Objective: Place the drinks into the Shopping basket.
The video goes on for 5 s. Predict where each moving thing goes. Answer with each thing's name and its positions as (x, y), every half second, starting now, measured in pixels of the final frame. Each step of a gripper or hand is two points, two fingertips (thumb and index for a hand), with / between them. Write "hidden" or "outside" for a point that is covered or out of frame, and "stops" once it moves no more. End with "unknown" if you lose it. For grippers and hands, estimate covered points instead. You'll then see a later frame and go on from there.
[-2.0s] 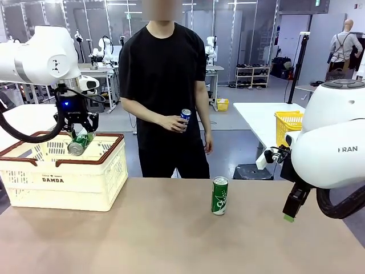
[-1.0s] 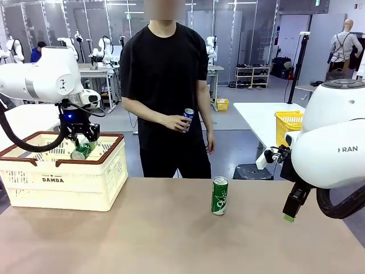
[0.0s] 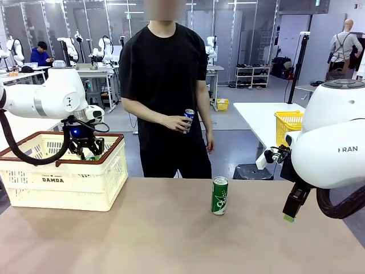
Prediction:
green soda can: (90, 162) (88, 174) (88, 185) (89, 192) stops
blue drink can: (188, 121) (187, 121) (199, 120) (214, 120) (223, 120) (219, 119) (210, 119) (196, 119) (186, 120) (183, 120) (182, 119)
hand on the left: (185, 117)/(192, 120) (184, 116)/(192, 119) (196, 115)/(204, 118) (211, 115)/(219, 118) (221, 116)/(229, 119) (217, 115)/(226, 118) (208, 114)/(217, 118) (194, 114)/(203, 118) (184, 116)/(193, 120) (181, 116)/(189, 120) (179, 114)/(187, 120)
hand on the right: (207, 151)/(210, 154) (206, 151)/(209, 154) (217, 150)/(220, 153) (228, 150)/(231, 154) (235, 153)/(237, 156) (232, 154)/(234, 157) (225, 154)/(228, 158) (215, 155)/(218, 158) (206, 154)/(207, 157) (202, 152)/(204, 155) (202, 152)/(205, 155)
robot's left gripper: (97, 162)/(84, 161) (96, 173)/(84, 172) (96, 181)/(84, 180) (96, 187)/(84, 186) (98, 186)/(83, 185) (102, 183)/(82, 182) (102, 179)/(83, 179) (102, 180)/(82, 179) (105, 164)/(85, 163) (99, 146)/(77, 145) (101, 140)/(77, 137)

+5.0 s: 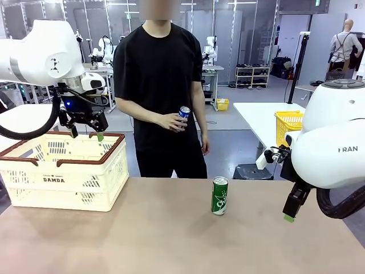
blue drink can: (182, 119) (185, 118) (203, 117) (217, 118) (230, 119) hidden hidden hidden (202, 118) (200, 118) (198, 119)
hand on the left: (179, 114)/(187, 120) (181, 114)/(189, 120) (199, 112)/(207, 118) (212, 113)/(221, 118) (225, 114)/(234, 118) (222, 114)/(231, 118) (217, 113)/(226, 118) (209, 113)/(218, 117) (201, 113)/(210, 116) (196, 113)/(205, 116) (196, 113)/(206, 116)
hand on the right: (202, 152)/(205, 155) (204, 149)/(206, 152) (217, 148)/(219, 151) (228, 151)/(232, 155) (239, 154)/(242, 157) outside outside outside outside outside outside
robot's left gripper: (101, 140)/(77, 137) (96, 173)/(78, 165) (83, 194)/(70, 183) stops
robot's right gripper: (301, 199)/(289, 219) (301, 199)/(289, 219) (301, 199)/(289, 219) (300, 198)/(288, 218) (262, 173)/(252, 191) (235, 166)/(225, 181) (226, 169)/(218, 183) (225, 174)/(217, 187) (224, 180)/(217, 192) (222, 184)/(216, 193) (222, 187)/(218, 193)

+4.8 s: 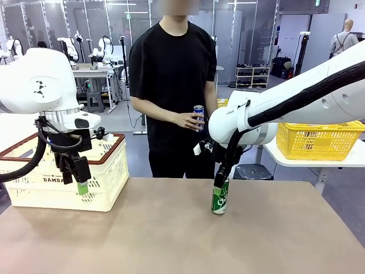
green soda can: (220, 195) (220, 191) (220, 187) (207, 189) (190, 195) (181, 203) (176, 210) stops
blue drink can: (198, 119) hidden hidden hidden hidden hidden (213, 119) hidden hidden hidden hidden
hand on the left: (194, 113)/(204, 116) (200, 113)/(209, 116) (206, 114)/(215, 117) outside outside outside outside outside outside outside outside
hand on the right: outside outside outside outside (242, 154)/(246, 157) (238, 155)/(241, 158) (231, 156)/(233, 159) outside outside outside outside
robot's right gripper: (222, 186)/(217, 193) (222, 187)/(218, 193) (221, 182)/(217, 189) (208, 174)/(204, 184) (188, 185)/(186, 198) (179, 196)/(178, 209) (175, 200)/(174, 212) (176, 200)/(175, 213) (176, 194)/(175, 212) (178, 193)/(178, 211) (187, 186)/(187, 205)

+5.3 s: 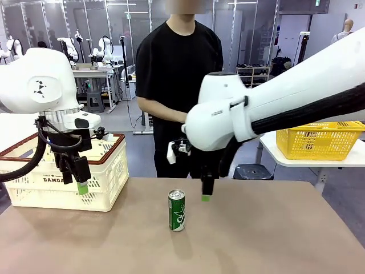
blue drink can: hidden (218, 120) (231, 120) (231, 120) (221, 120) (210, 119) (200, 119) (190, 120) hidden hidden hidden
hand on the left: outside (214, 114)/(222, 118) (227, 113)/(235, 116) (228, 114)/(237, 119) (217, 114)/(226, 119) (206, 114)/(215, 118) (196, 114)/(204, 118) outside outside outside outside
hand on the right: outside (230, 154)/(233, 158) (238, 154)/(242, 158) (245, 156)/(248, 160) (239, 157)/(242, 161) (232, 158)/(236, 162) (226, 158)/(229, 162) (218, 156)/(221, 160) (214, 157)/(216, 160) (212, 157)/(214, 160) (211, 156)/(214, 160)
robot's left gripper: (82, 194)/(69, 184) (82, 194)/(69, 184) (82, 194)/(69, 184) (83, 194)/(71, 183) (127, 185)/(119, 170) (164, 184)/(161, 168) (179, 188)/(177, 173) (179, 188)/(178, 173) (181, 193)/(179, 178) (181, 200)/(179, 185) (181, 207)/(179, 193)
robot's right gripper: (208, 180)/(208, 199) (259, 181)/(259, 202) (284, 191)/(283, 214) stops

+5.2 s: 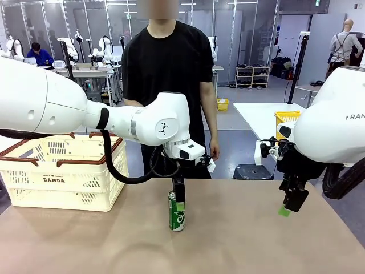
green soda can: (177, 211) (177, 211) (177, 211) (177, 211) (177, 205) (174, 177) (140, 141) (110, 121) (100, 118) (96, 120) (78, 120)
robot's left gripper: (181, 210)/(179, 195) (179, 214)/(178, 202) (180, 213)/(179, 205) (180, 214)/(179, 204) (181, 212)/(180, 202) (177, 183)/(177, 173) (143, 145)/(143, 135) (110, 123)/(109, 112) (102, 123)/(101, 113) (104, 125)/(102, 114) (77, 121)/(73, 112)

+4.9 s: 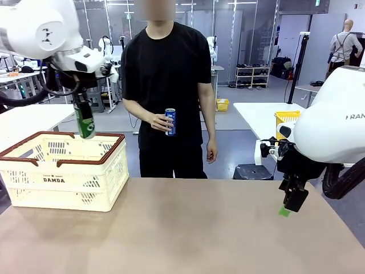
green soda can: (84, 119) (51, 122) (47, 135) (46, 144) (46, 146) hidden hidden hidden hidden hidden hidden
blue drink can: (170, 122) (171, 122) (172, 121) (170, 121) (170, 121) (173, 121) (176, 122) (182, 121) (191, 120) (203, 119) (217, 119)
hand on the left: (165, 115)/(173, 119) (165, 114)/(173, 119) (167, 115)/(174, 119) (163, 114)/(171, 120) (163, 115)/(171, 121) (165, 115)/(174, 121) (168, 115)/(177, 121) (174, 114)/(183, 120) (184, 113)/(193, 120) (198, 113)/(206, 118) (212, 113)/(221, 120)
hand on the right: (206, 159)/(209, 163) (207, 158)/(209, 163) (209, 158)/(211, 162) (208, 158)/(211, 162) (209, 157)/(211, 162) (209, 156)/(211, 160) (210, 155)/(212, 159) (215, 156)/(217, 160) (219, 156)/(221, 160) (225, 157)/(228, 161) (233, 159)/(236, 162)
robot's left gripper: (85, 122)/(81, 113) (56, 124)/(49, 116) (52, 136)/(42, 131) (52, 143)/(41, 140) (53, 149)/(42, 146) (59, 160)/(48, 157) (59, 170)/(48, 167) (60, 173)/(49, 170) (60, 172)/(49, 169) (60, 172)/(49, 169) (61, 172)/(46, 169)

